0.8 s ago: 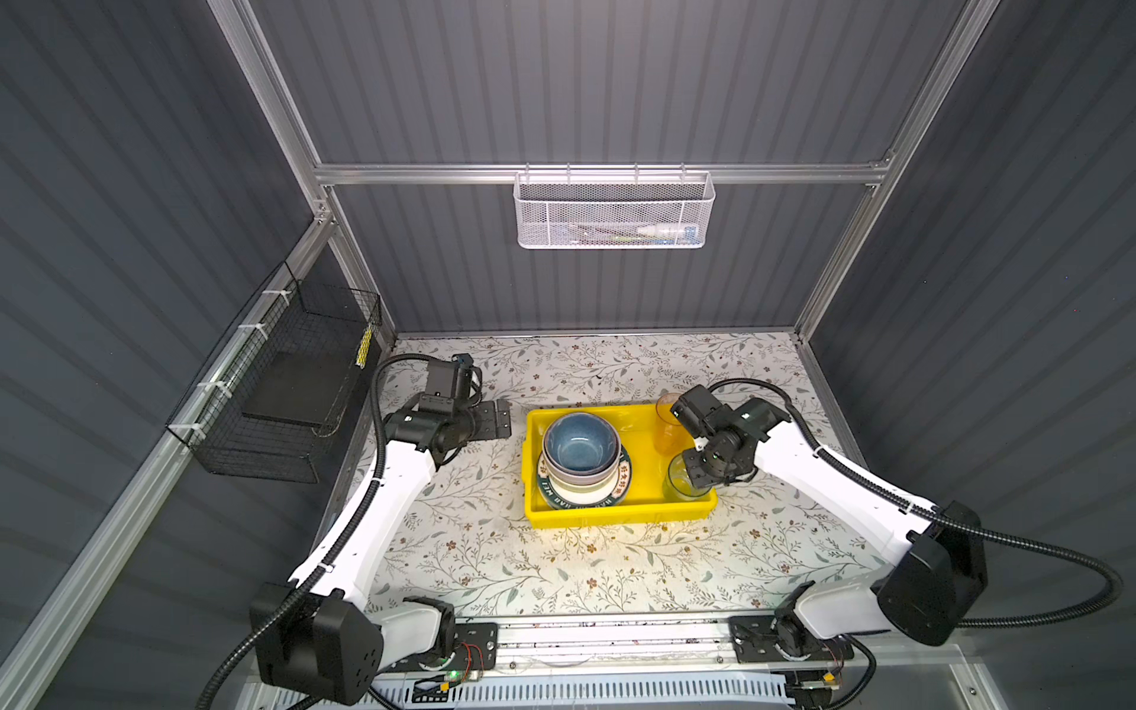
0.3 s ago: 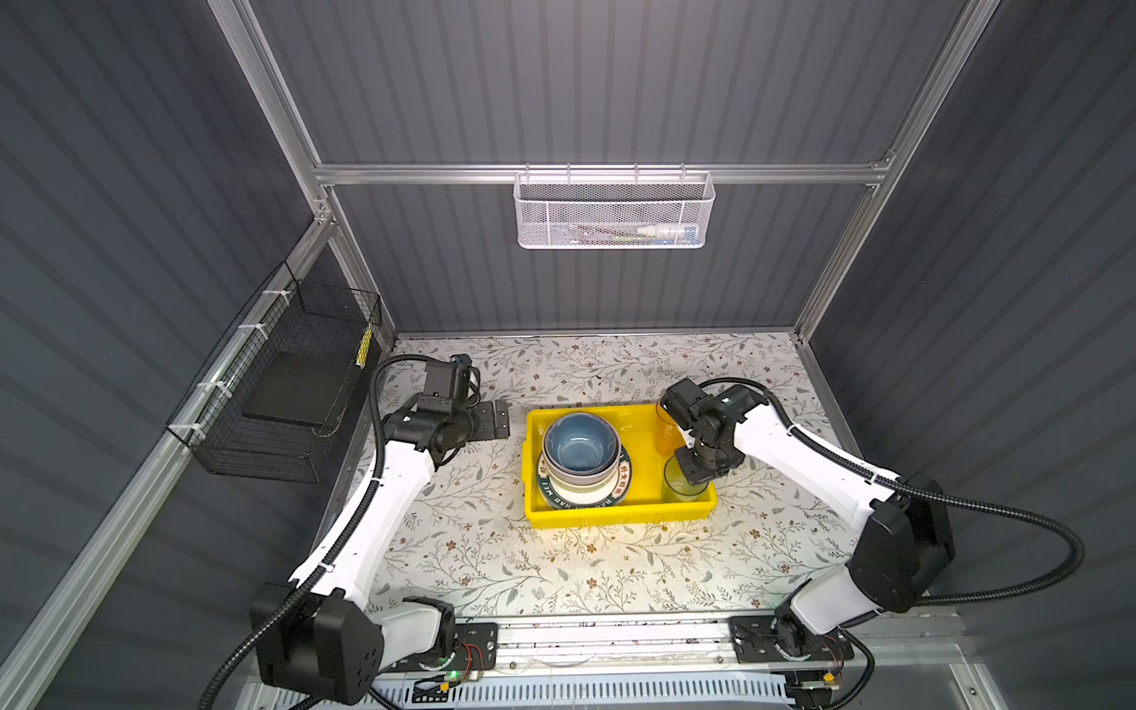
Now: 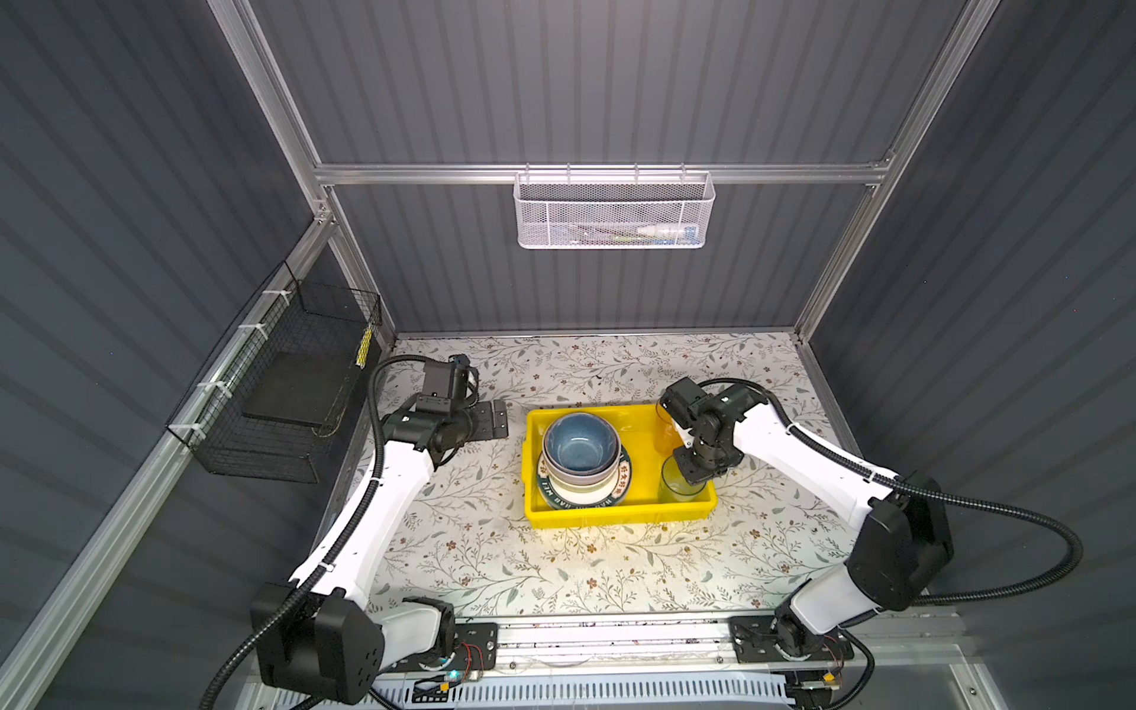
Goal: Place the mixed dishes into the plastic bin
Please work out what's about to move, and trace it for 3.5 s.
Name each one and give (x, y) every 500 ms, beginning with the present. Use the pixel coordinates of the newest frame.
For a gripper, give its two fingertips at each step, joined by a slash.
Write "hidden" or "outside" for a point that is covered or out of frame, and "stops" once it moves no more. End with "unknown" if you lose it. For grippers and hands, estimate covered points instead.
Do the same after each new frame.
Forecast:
robot's left gripper: (456, 418)/(502, 414) (456, 418)/(502, 413) (456, 418)/(502, 413) (453, 405)/(499, 400) (433, 410)/(478, 403) (425, 428)/(467, 421) (428, 435)/(469, 428) (437, 429)/(477, 424)
robot's right gripper: (694, 475)/(696, 474) (698, 479)/(704, 477) (693, 481)/(714, 475) (696, 454)/(736, 448) (726, 409)/(772, 411) (744, 423)/(786, 431) stops

